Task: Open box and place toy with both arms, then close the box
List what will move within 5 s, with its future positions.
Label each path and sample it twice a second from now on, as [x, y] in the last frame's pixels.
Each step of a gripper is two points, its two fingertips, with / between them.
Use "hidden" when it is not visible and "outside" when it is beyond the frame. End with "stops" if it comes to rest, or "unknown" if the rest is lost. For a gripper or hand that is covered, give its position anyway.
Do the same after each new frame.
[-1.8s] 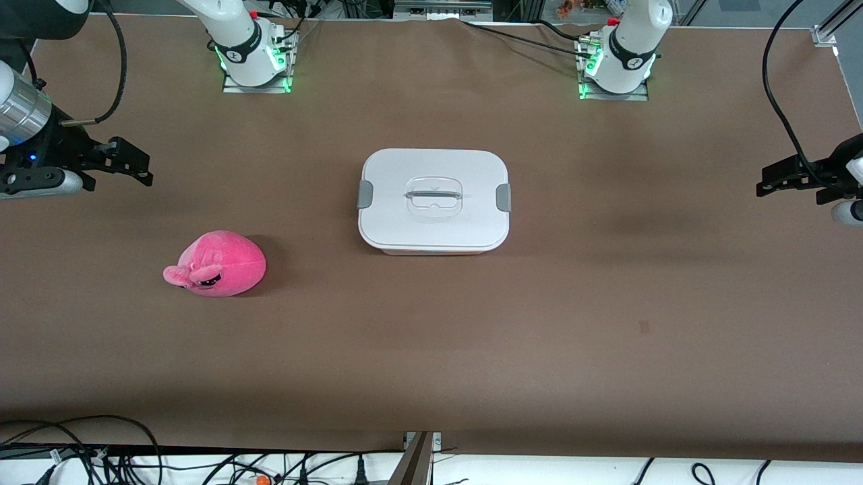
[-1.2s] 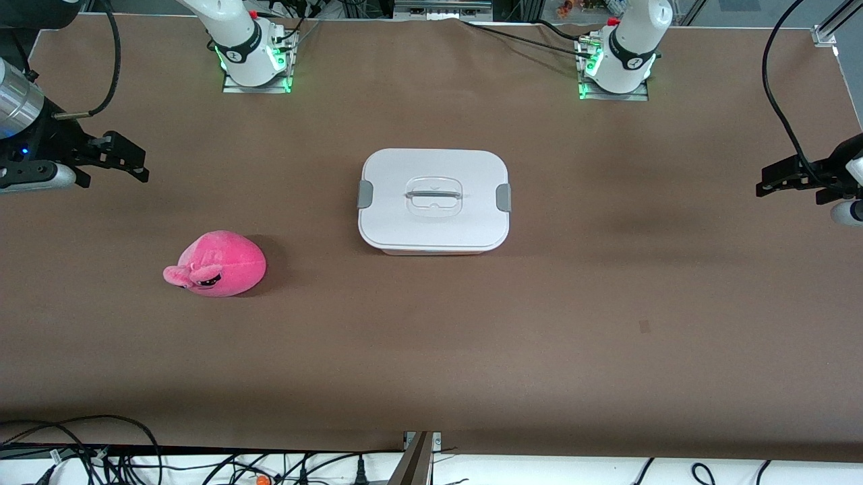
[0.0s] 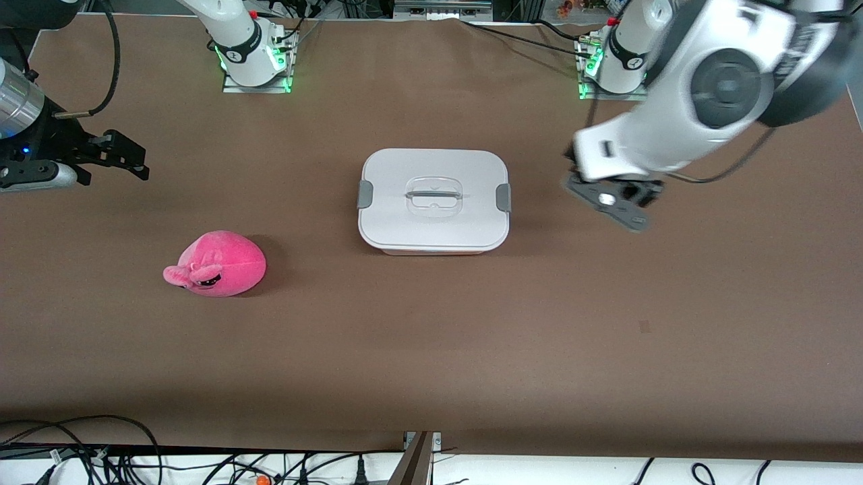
white box lid with handle: [434, 199] [434, 199] [434, 199] [434, 199] [434, 199] [434, 199] [440, 197] [515, 210] [648, 234] [741, 250] [750, 249]
pink plush toy: [218, 264] [218, 264] [218, 264] [218, 264] [218, 264] [218, 264] [218, 264] [219, 264] [219, 265] [234, 258] [279, 236]
robot's left gripper: [573, 167]/[615, 195] [463, 142]/[488, 178] [429, 151]/[439, 185] [429, 168]/[436, 202] [432, 175]/[435, 200] [434, 188]/[435, 190] [437, 187]/[438, 189] [499, 196]/[500, 199] [663, 235]/[664, 238] [765, 241]/[766, 245] [772, 241]/[774, 244]
robot's right gripper: [91, 180]/[144, 176] [91, 180]/[145, 175] [92, 180]/[146, 175] [99, 182]/[153, 177] [121, 204]/[171, 197] [137, 218]/[183, 212] [165, 236]/[206, 230] [178, 248]/[217, 243] [194, 253]/[214, 250] [199, 255]/[205, 254] [212, 243]/[215, 242]

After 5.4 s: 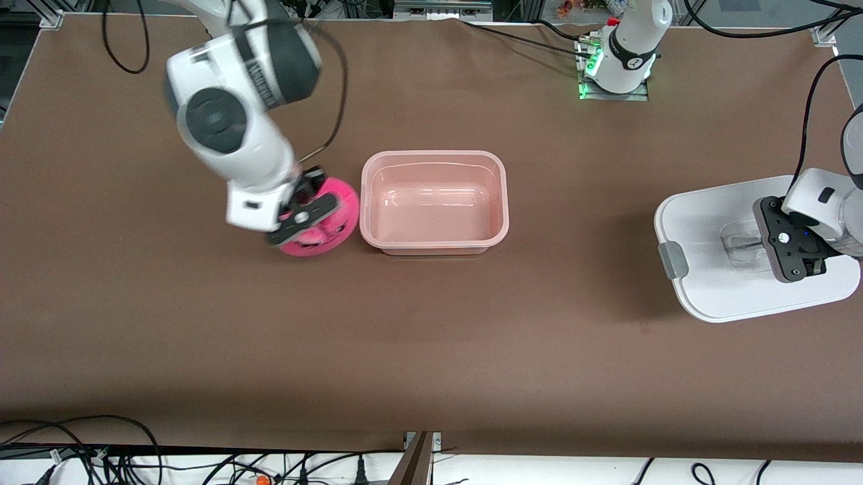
white box lid with handle: [758, 248] [758, 248] [758, 248] [758, 248] [758, 248] [757, 248] [757, 248] [756, 248] [726, 246] [668, 241] [553, 214]
pink plush toy: [318, 217] [356, 198] [393, 179] [409, 179] [419, 184] [413, 197] [407, 210] [417, 211] [428, 211] [440, 210] [444, 210]
robot's left gripper: [770, 241]/[771, 244] [771, 241]/[772, 244] [771, 241]/[772, 244] [771, 241]/[772, 244] [771, 241]/[772, 244] [770, 241]/[771, 244] [769, 241]/[770, 245] [769, 241]/[770, 244] [768, 241]/[769, 245] [701, 239]/[701, 243] [563, 206]/[563, 209]
robot's right gripper: [301, 207]/[304, 205] [382, 166]/[384, 164] [402, 159]/[403, 156] [408, 172]/[409, 170] [425, 189]/[426, 186] [427, 200]/[427, 198] [404, 213]/[405, 211] [421, 202]/[424, 194] [411, 219]/[431, 190] [313, 220]/[355, 189] [177, 187]/[229, 162]

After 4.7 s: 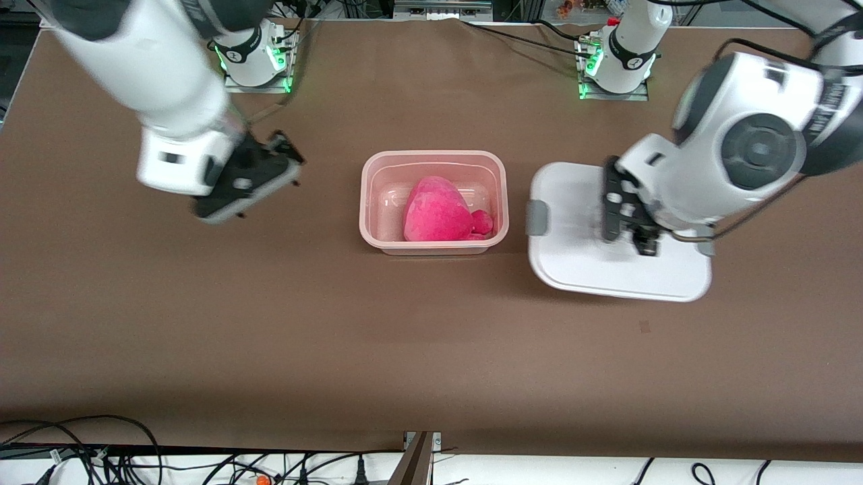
white box lid with handle: [620, 232] [506, 202] [444, 197] [436, 196] stops
robot's left gripper: [635, 226]/[635, 230] [513, 194]/[513, 197] [447, 188]/[447, 191] [439, 186]/[439, 189] [438, 191]/[438, 194] stops
robot's right gripper: [246, 213]/[296, 184] [147, 188]/[197, 166] [120, 181]/[169, 171] [106, 180]/[157, 174] [88, 164]/[142, 161] [80, 155]/[135, 153] stops

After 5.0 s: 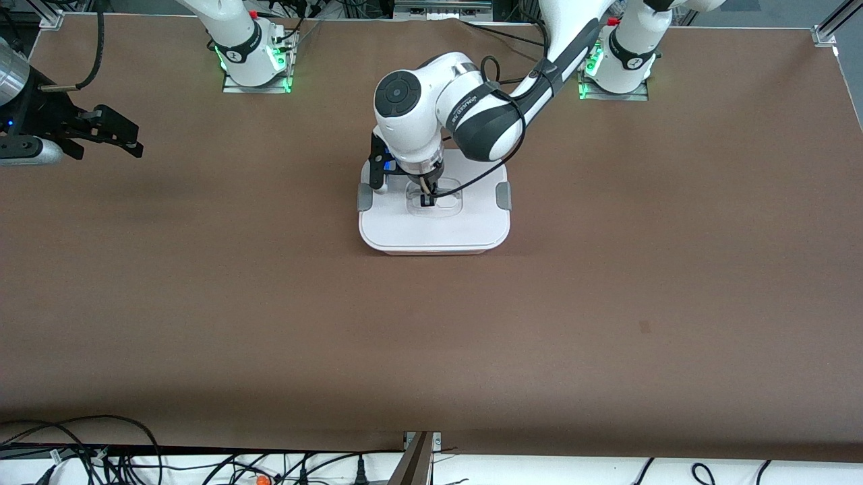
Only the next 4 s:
robot's left gripper: [434, 192]/[434, 195] [437, 182]/[438, 210] [478, 215]/[493, 256] [581, 258]/[614, 300] [752, 249]/[814, 279] [772, 210]/[830, 226] [768, 191]/[824, 197] [752, 183]/[808, 189] [752, 192]/[806, 197]

